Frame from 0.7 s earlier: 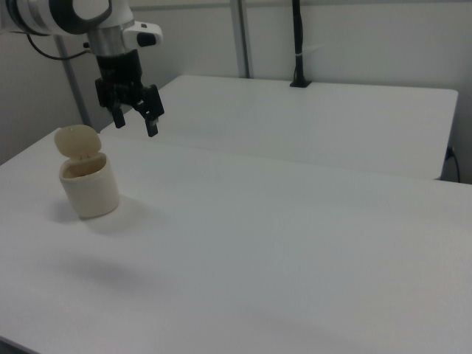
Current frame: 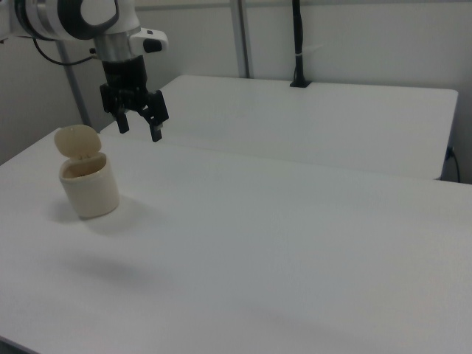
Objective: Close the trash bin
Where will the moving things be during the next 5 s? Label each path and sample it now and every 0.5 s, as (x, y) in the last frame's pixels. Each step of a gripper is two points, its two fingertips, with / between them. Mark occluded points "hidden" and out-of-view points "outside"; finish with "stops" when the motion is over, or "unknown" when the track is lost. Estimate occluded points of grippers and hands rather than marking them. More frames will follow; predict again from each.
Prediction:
cream trash bin lid: (77, 142) (77, 142) (77, 142) (77, 142) (77, 142) (77, 141) (77, 141) (78, 143) (79, 151) (81, 155) (83, 160)
gripper: (158, 140)/(128, 133) (149, 146)/(135, 145) (111, 152)/(111, 152) (87, 128)/(86, 128) (75, 120)/(75, 120) (75, 121)/(75, 121) (77, 117)/(76, 117) (78, 124)/(77, 124) (83, 143)/(83, 143) (90, 165)/(90, 165) (92, 168)/(92, 168)

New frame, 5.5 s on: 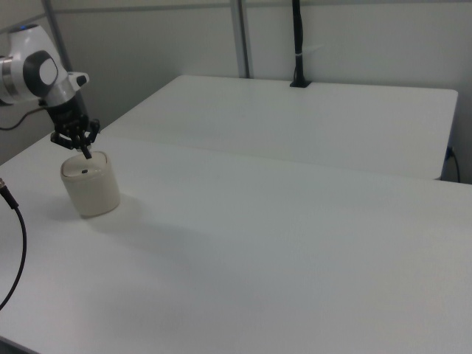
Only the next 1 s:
gripper: (91, 157)/(90, 157) (103, 148)/(99, 149) (150, 143)/(128, 141)

